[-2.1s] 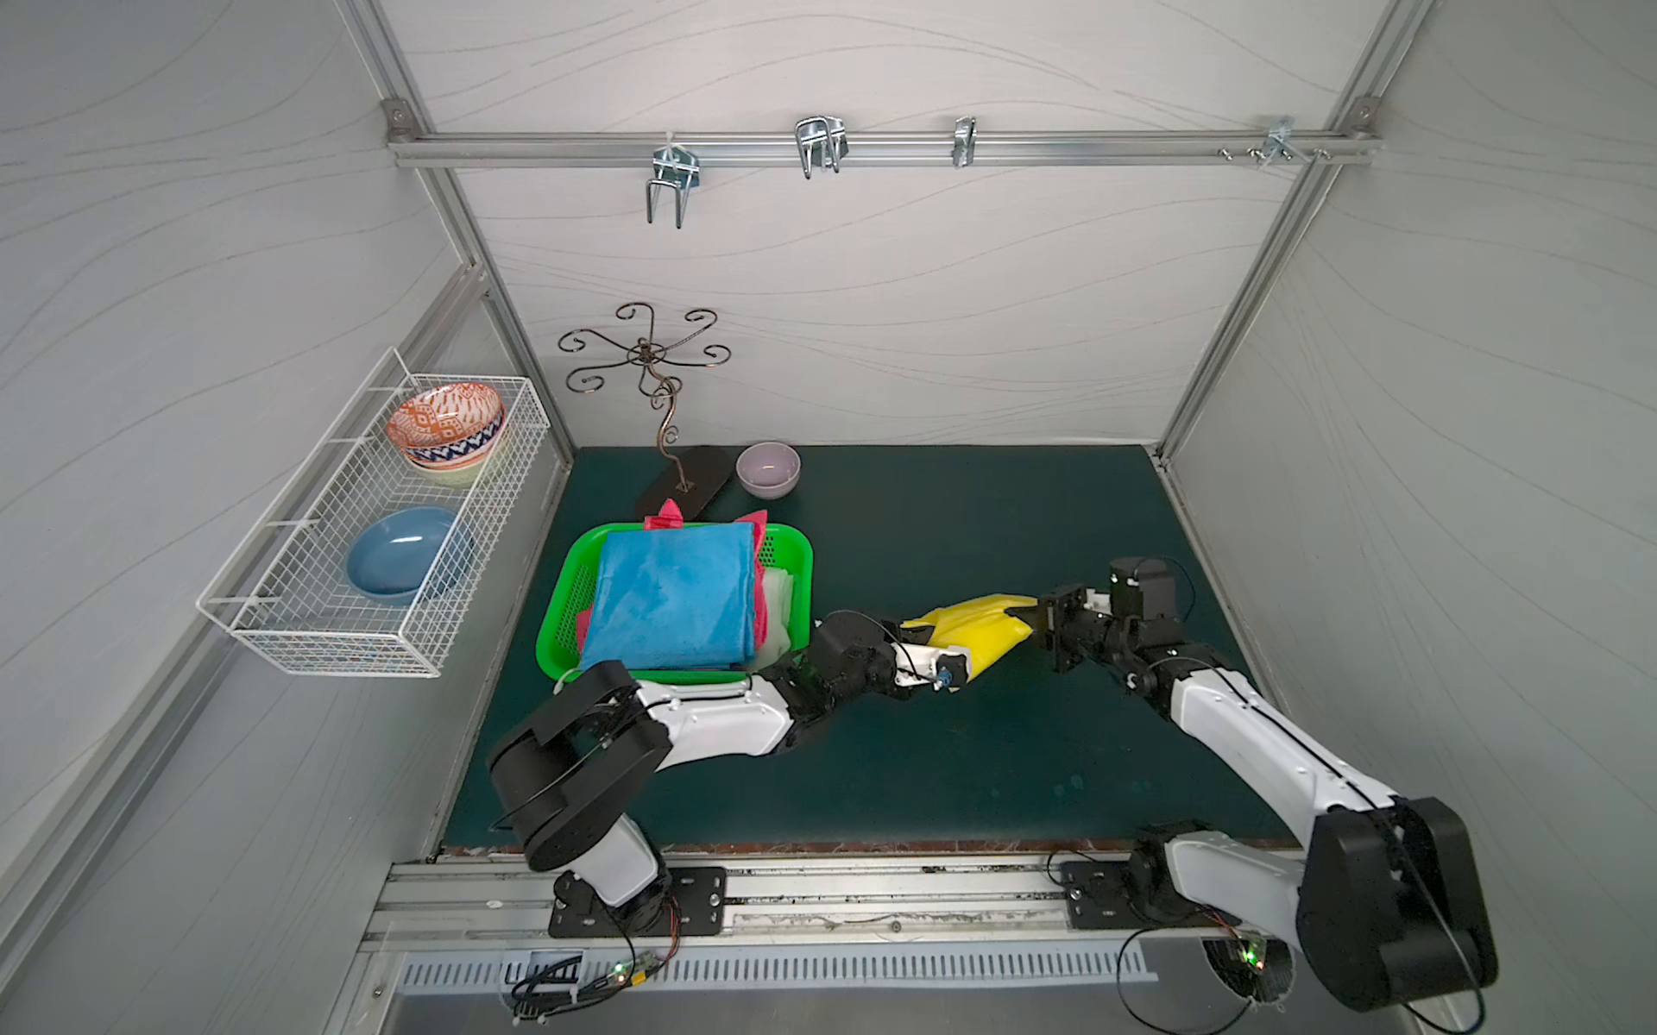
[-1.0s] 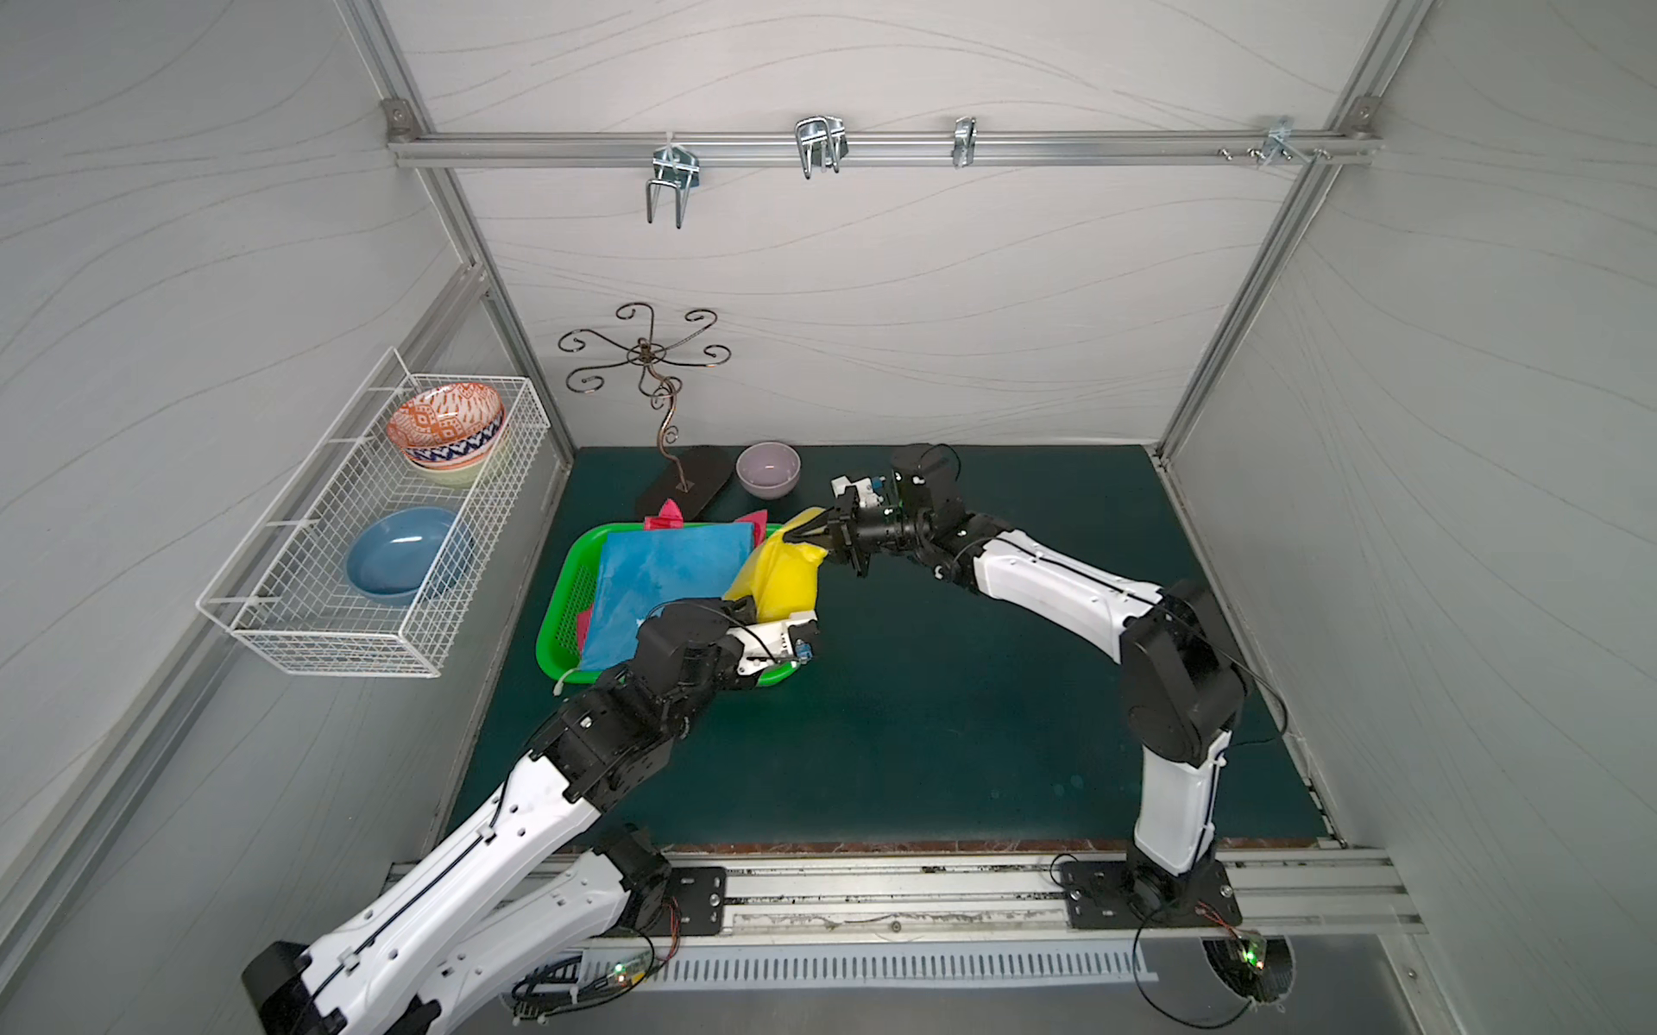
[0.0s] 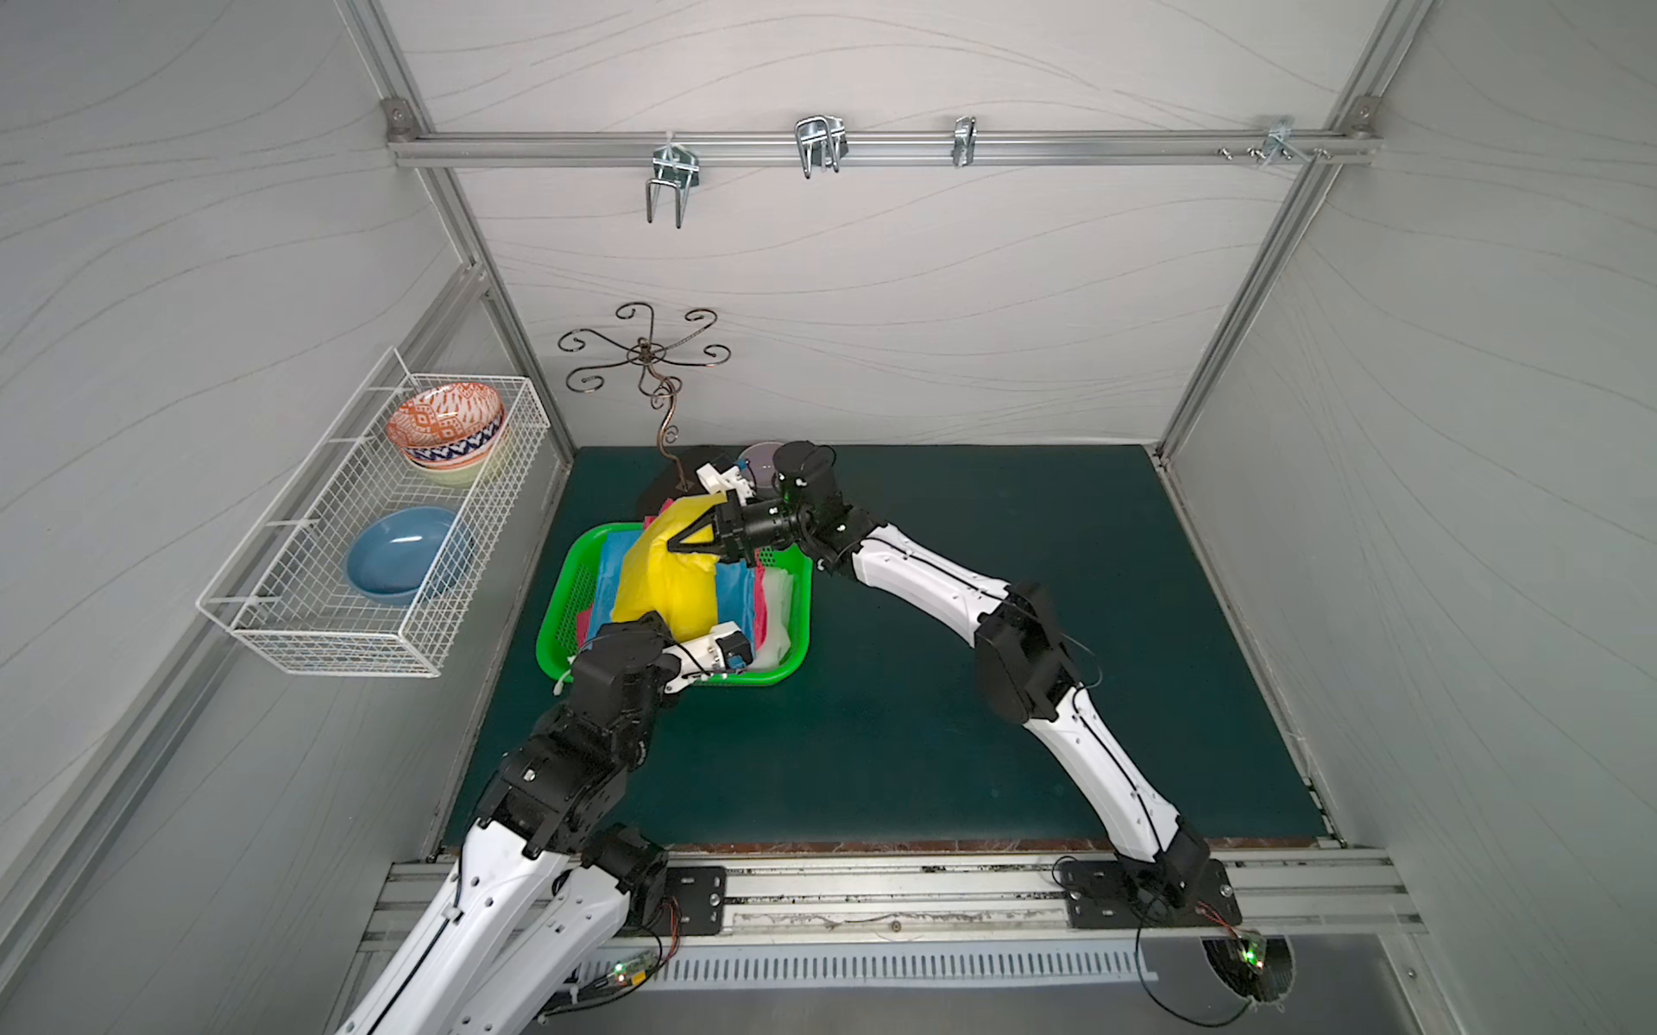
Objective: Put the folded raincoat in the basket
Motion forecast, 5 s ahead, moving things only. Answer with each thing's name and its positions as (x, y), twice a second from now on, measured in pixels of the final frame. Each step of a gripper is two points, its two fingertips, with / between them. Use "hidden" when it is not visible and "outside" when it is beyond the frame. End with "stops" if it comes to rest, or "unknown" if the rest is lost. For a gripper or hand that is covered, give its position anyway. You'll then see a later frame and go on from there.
yellow folded raincoat: (665, 569) (660, 593) (709, 595) (722, 595) (705, 585) (696, 566) (689, 572) (686, 593) (691, 593) (777, 605) (862, 618)
green plastic basket: (676, 603) (676, 603) (681, 600) (681, 600) (681, 600) (681, 600) (681, 600) (681, 600) (691, 598) (785, 609) (878, 621)
blue folded raincoat: (671, 595) (671, 595) (675, 593) (676, 593) (676, 593) (676, 593) (676, 593) (676, 593) (686, 590) (775, 602) (865, 613)
pink folded raincoat: (676, 585) (676, 585) (681, 582) (681, 582) (681, 582) (681, 582) (681, 582) (681, 582) (691, 580) (775, 591) (860, 603)
robot's left gripper: (656, 614)/(657, 616) (656, 636)/(656, 637) (675, 641)/(675, 642) (679, 635)/(679, 637) (644, 602)/(648, 610) (526, 571)/(577, 589) (487, 604)/(566, 601) (491, 614)/(572, 601) (512, 615)/(589, 587) (606, 597)/(681, 582) (680, 671)/(736, 648)
robot's right gripper: (671, 541)/(672, 542) (664, 566)/(668, 572) (739, 538)/(752, 560) (800, 558)/(819, 577) (813, 562)/(834, 570) (804, 583)/(827, 566) (794, 558)/(822, 549) (803, 595)/(839, 594) (808, 607)/(834, 607) (949, 641)/(978, 646) (968, 626)/(1010, 622)

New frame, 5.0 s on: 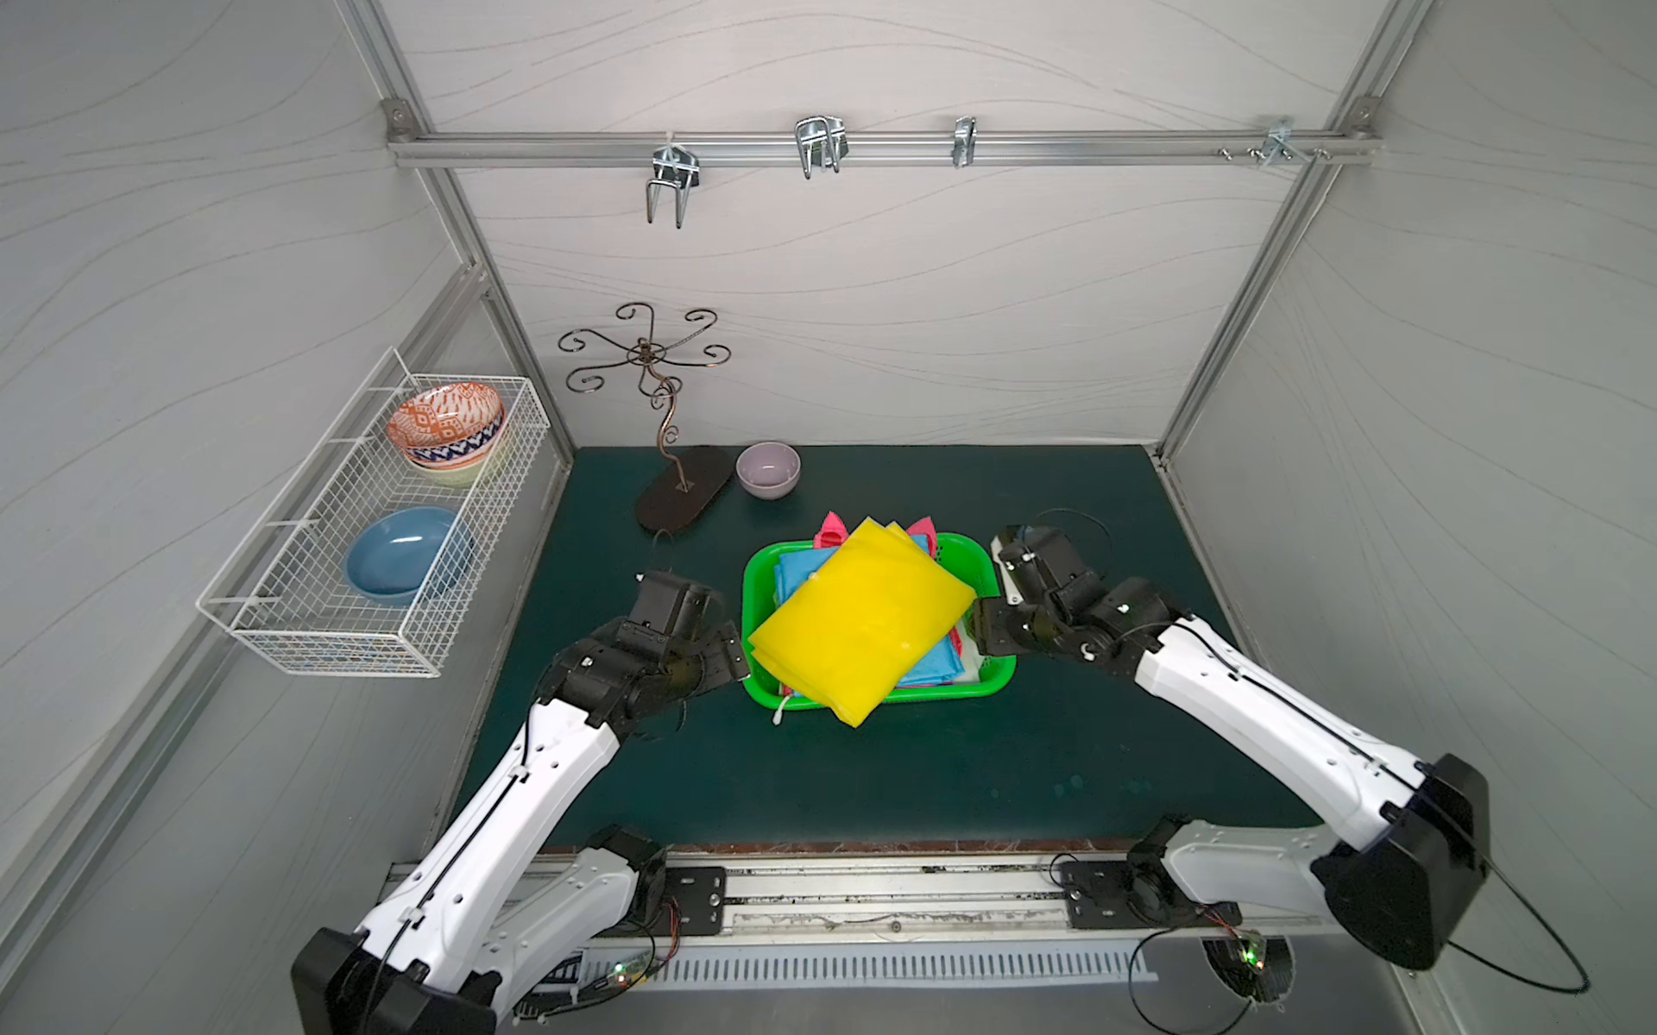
robot's left gripper: (680, 671)/(736, 648) (614, 685)/(667, 639) (610, 690)/(659, 644) (607, 685)/(656, 639) (615, 683)/(662, 639) (633, 677)/(678, 634) (639, 661)/(689, 617) (602, 604)/(664, 577) (640, 610)/(702, 610) (649, 597)/(708, 596) (644, 594)/(703, 590)
robot's right gripper: (968, 626)/(1010, 622) (800, 700)/(827, 647) (763, 674)/(786, 629) (780, 658)/(788, 641) (782, 594)/(783, 593) (808, 602)/(816, 601) (764, 569)/(821, 573) (947, 546)/(1004, 527) (1072, 599)/(1138, 602) (1037, 585)/(1091, 581) (1033, 588)/(1088, 584)

